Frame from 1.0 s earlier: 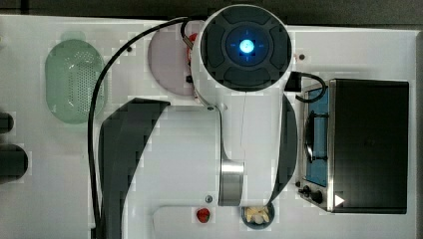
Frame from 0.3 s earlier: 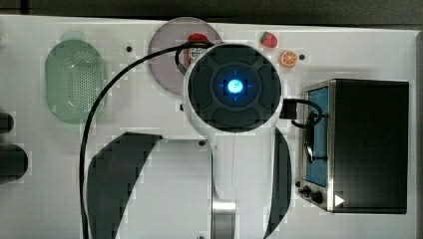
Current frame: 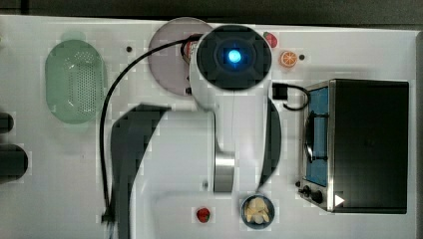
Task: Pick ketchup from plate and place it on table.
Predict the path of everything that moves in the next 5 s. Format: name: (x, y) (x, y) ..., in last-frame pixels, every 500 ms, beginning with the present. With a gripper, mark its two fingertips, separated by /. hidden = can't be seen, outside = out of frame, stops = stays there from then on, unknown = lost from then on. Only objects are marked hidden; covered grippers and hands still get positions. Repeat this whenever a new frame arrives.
red ketchup bottle: (197, 57) (197, 57) (197, 57) (197, 57) hidden hidden hidden hidden hidden (226, 108) hidden
gripper: (232, 123)/(203, 93) (224, 116)/(198, 93) (221, 95)/(194, 80) (221, 81)/(192, 74) (221, 67)/(193, 64) (216, 62)/(190, 60) (214, 58)/(194, 57) (213, 63)/(194, 61) (227, 69)/(201, 65) (247, 100)/(220, 93) (239, 141)/(219, 135)

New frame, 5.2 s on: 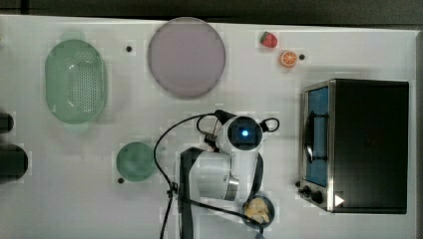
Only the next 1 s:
gripper: (236, 149)/(217, 143) (235, 140)/(212, 133) (239, 132)/(211, 122)

